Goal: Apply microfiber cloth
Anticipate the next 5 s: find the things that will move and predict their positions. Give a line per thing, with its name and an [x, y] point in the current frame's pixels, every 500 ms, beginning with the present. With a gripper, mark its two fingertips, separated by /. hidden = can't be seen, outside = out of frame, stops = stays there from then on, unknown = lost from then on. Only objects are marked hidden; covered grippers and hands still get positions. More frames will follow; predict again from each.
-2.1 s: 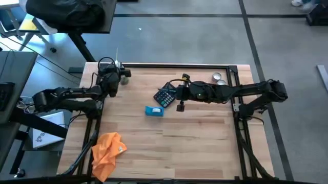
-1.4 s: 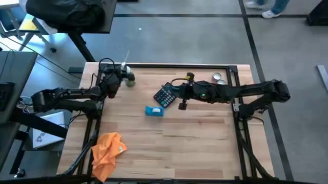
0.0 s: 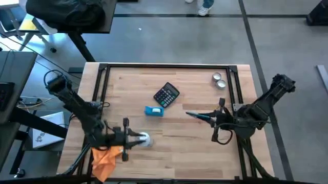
white spray bottle: [146, 140] [158, 137] [158, 137] [159, 138] [159, 138] [158, 138] [157, 138] [158, 142] [159, 144] stops
teal smartphone: [198, 117] [193, 119] [191, 118] [189, 117] stops
left gripper: [146, 135]/[146, 142] [156, 129]/[159, 134] [158, 130]/[161, 134] [161, 130]/[163, 135] [160, 129]/[162, 135] [154, 127]/[157, 134] [149, 125]/[152, 134] [149, 132]/[152, 141] [148, 133]/[150, 143] [145, 125]/[147, 136] [147, 142]/[145, 152]
right gripper: [198, 114]/[197, 117] [192, 115]/[190, 118] [190, 115]/[189, 118] [189, 114]/[187, 117] stops

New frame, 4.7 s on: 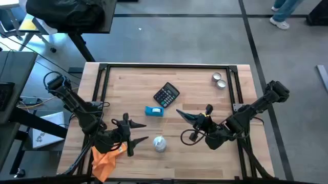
teal smartphone: [187, 117] [187, 117] [187, 117] [187, 117] [187, 118] [187, 118] [187, 118] [187, 118] [187, 118] [183, 117] [174, 113]
left gripper: [147, 126]/[149, 136] [147, 153]/[142, 162] [155, 140]/[153, 148] [155, 134]/[153, 143] [155, 129]/[154, 138] [156, 128]/[154, 141] [157, 131]/[155, 145] [159, 136]/[157, 150] [158, 136]/[158, 151] [160, 137]/[160, 151] [162, 137]/[162, 151]
right gripper: [187, 114]/[185, 117] [187, 114]/[185, 117] [187, 114]/[185, 117] [186, 114]/[185, 117] [186, 114]/[184, 118] [186, 114]/[184, 118] [186, 115]/[184, 118] [186, 115]/[184, 118] [186, 115]/[184, 118] [182, 114]/[180, 117] [173, 111]/[172, 114]

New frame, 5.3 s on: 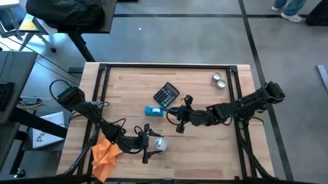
white spray bottle: [160, 146] [160, 146] [160, 146] [160, 146] [160, 146] [160, 146] [157, 147] [151, 150] [148, 149] [148, 141] [149, 135]
teal smartphone: [170, 111] [170, 111] [170, 111] [169, 111] [170, 109] [171, 110] [176, 113] [182, 114] [185, 115] [182, 114] [180, 113]
left gripper: [163, 136]/[163, 151] [164, 137]/[165, 152] [167, 138]/[167, 153] [167, 140]/[167, 151] [167, 140]/[167, 150] [167, 140]/[167, 150] [164, 144]/[162, 153] [160, 149]/[155, 158] [157, 149]/[151, 157] [157, 140]/[152, 148] [157, 133]/[153, 141]
right gripper: [169, 109]/[168, 111] [169, 109]/[168, 111] [169, 109]/[168, 111] [169, 109]/[168, 111] [170, 107]/[168, 110] [172, 108]/[170, 110] [176, 110]/[174, 113] [182, 111]/[180, 114] [185, 112]/[183, 114] [182, 111]/[180, 113] [180, 110]/[178, 112]

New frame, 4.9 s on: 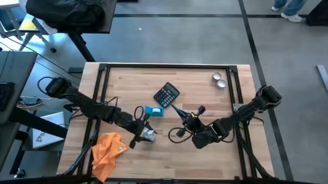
white spray bottle: [149, 135] [150, 134] [152, 134] [152, 134] [153, 136] [155, 137] [157, 138] [158, 141] [158, 145] stops
teal smartphone: [180, 113] [179, 112] [178, 110] [178, 109] [178, 109] [183, 113] [187, 117] stops
left gripper: [157, 133]/[153, 142] [158, 131]/[154, 139] [158, 128]/[156, 137] [155, 128]/[152, 138] [152, 129]/[149, 139] [153, 131]/[151, 141] [155, 134]/[153, 144] [156, 137]/[155, 148] [156, 141]/[154, 152] [153, 137]/[153, 148] [155, 138]/[154, 151]
right gripper: [180, 110]/[178, 112] [179, 108]/[177, 111] [178, 107]/[176, 110] [178, 106]/[176, 109] [178, 106]/[176, 109] [183, 110]/[181, 113] [187, 114]/[186, 117] stops

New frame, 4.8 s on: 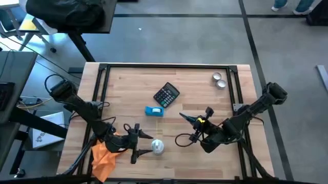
white spray bottle: [157, 147] [157, 147] [158, 146] [158, 146] [158, 146] [158, 146] [159, 146] [159, 147] [158, 149] [153, 153] [146, 152]
teal smartphone: [189, 119] [189, 119] [189, 120] [189, 120] [180, 117] [171, 114] [163, 112] [156, 112] [156, 112] [158, 110] [159, 110]
left gripper: [154, 138]/[153, 150] [156, 137]/[156, 153] [158, 135]/[158, 151] [160, 135]/[162, 151] [161, 135]/[164, 151] [162, 136]/[165, 151] [163, 138]/[165, 150] [163, 140]/[165, 151] [163, 142]/[163, 153] [160, 148]/[157, 159] [152, 149]/[146, 158]
right gripper: [189, 117]/[187, 119] [189, 117]/[187, 119] [189, 117]/[187, 120] [189, 117]/[187, 120] [180, 114]/[179, 117] [170, 112]/[169, 115] [162, 110]/[161, 114] [155, 110]/[155, 112] [154, 109]/[154, 112] [156, 106]/[156, 109] [157, 107]/[157, 109]

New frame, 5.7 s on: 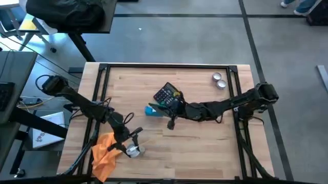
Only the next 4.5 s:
white spray bottle: [135, 150] [136, 148] [144, 138] [146, 137] [147, 134] [149, 136] stops
left gripper: [140, 151]/[130, 157] [141, 149]/[132, 155] [150, 135]/[145, 144] [152, 132]/[147, 142] [152, 128]/[149, 139] [154, 129]/[152, 140] [154, 131]/[151, 142] [153, 129]/[151, 141] [149, 128]/[149, 141] [149, 128]/[149, 141]

